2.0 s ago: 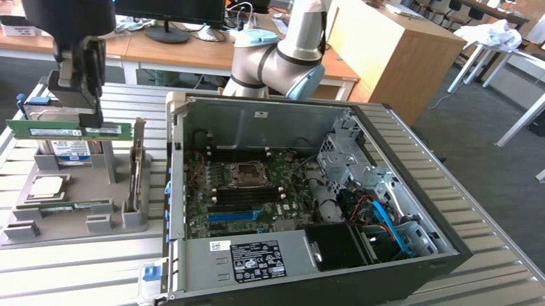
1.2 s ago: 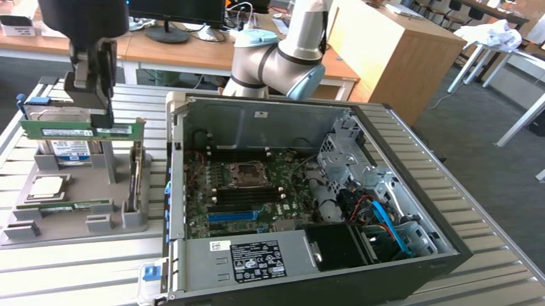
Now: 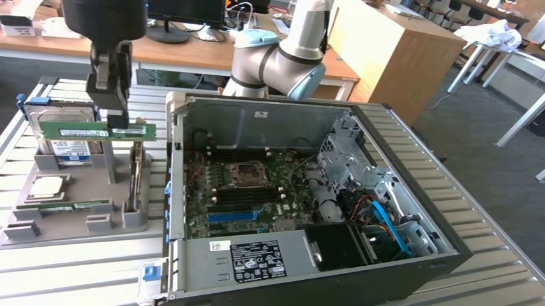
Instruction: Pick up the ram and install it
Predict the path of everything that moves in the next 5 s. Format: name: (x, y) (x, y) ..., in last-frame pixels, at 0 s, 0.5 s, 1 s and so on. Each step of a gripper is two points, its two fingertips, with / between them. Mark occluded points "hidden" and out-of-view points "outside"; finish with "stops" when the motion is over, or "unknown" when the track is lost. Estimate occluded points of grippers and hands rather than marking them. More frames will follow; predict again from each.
green RAM stick: (98, 131) (102, 131) (106, 131) (111, 131) (115, 132) (119, 132) (123, 132) (128, 132) (134, 132) (141, 132) (148, 133)
gripper: (120, 125)/(120, 126) (125, 125)/(124, 126) (129, 125)/(129, 126) (133, 125)/(133, 126) (136, 126)/(136, 126) (140, 126)/(140, 126) (144, 126)/(143, 126) (148, 126)/(148, 126) (154, 126)/(154, 127) (161, 126)/(161, 127) (168, 127)/(168, 127)

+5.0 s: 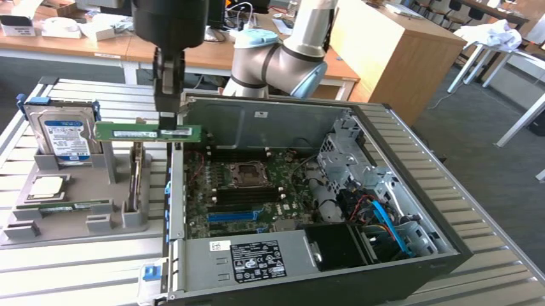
green RAM stick: (148, 133) (157, 133) (167, 133) (177, 133) (187, 133) (197, 134) (207, 134) (217, 134) (226, 134) (236, 135) (244, 135)
gripper: (168, 127)/(168, 127) (177, 127)/(177, 127) (186, 127)/(186, 128) (195, 127)/(195, 128) (205, 128)/(205, 128) (215, 128)/(215, 129) (225, 128)/(225, 129) (234, 129)/(235, 129) (244, 129)/(244, 129) (253, 129)/(253, 130) (262, 129)/(262, 130)

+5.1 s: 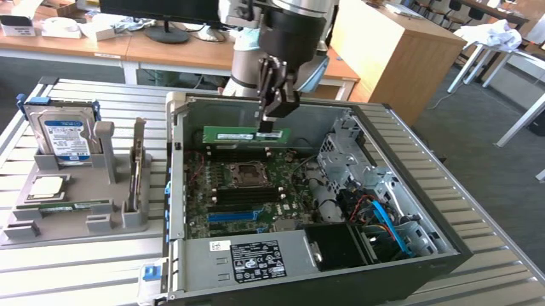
green RAM stick: (246, 135) (254, 135) (262, 136) (268, 136) (271, 136) (271, 136) (270, 139) (270, 141) (269, 143) (268, 146) (267, 149)
gripper: (263, 129)/(264, 130) (272, 130)/(272, 130) (280, 130)/(280, 130) (286, 130)/(286, 131) (288, 130)/(288, 131) (287, 130)/(288, 131) (287, 133)/(287, 133) (286, 135)/(286, 136) (285, 138)/(285, 138) (284, 141)/(285, 141) (284, 143)/(284, 144)

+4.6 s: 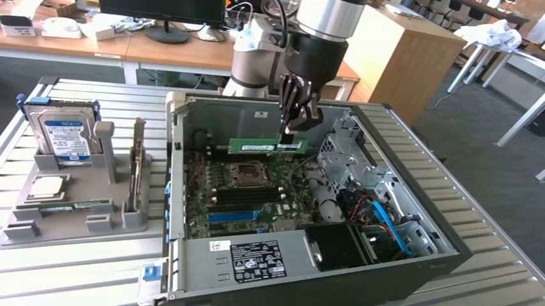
green RAM stick: (268, 146) (267, 149) (266, 152) (266, 155) (265, 156) (265, 157) (264, 156) (263, 154) stops
gripper: (284, 141)/(284, 142) (283, 144)/(284, 144) (283, 147)/(283, 147) (282, 149)/(282, 150) (281, 152)/(281, 152) (281, 152)/(281, 153) (280, 152)/(281, 152) (279, 149)/(280, 149) (278, 147)/(278, 147) stops

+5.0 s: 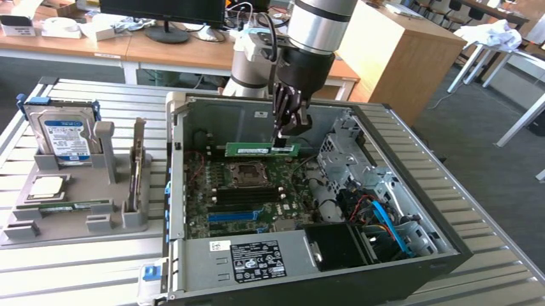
green RAM stick: (262, 150) (262, 151) (261, 153) (261, 155) (261, 156) (261, 156) (261, 157) (260, 159) (260, 161) stops
gripper: (278, 145)/(278, 145) (277, 146)/(277, 147) (277, 148)/(277, 149) (276, 150)/(276, 150) (276, 151)/(276, 151) (276, 151)/(276, 151) (275, 152)/(276, 152) (275, 153)/(275, 154) (274, 155)/(275, 156) (274, 158)/(274, 158) (273, 160)/(273, 161)

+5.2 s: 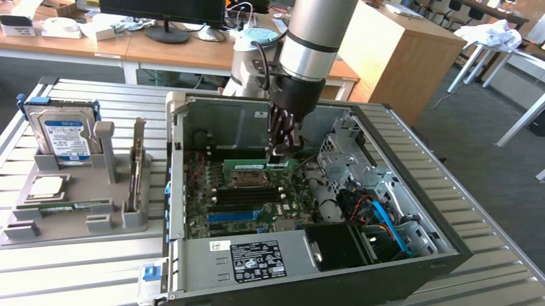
green RAM stick: (259, 166) (258, 168) (258, 170) (258, 173) (257, 174) stops
gripper: (273, 161)/(273, 162) (272, 164)/(272, 165) (271, 166)/(271, 167) (271, 169)/(271, 169) (270, 171)/(270, 171) stops

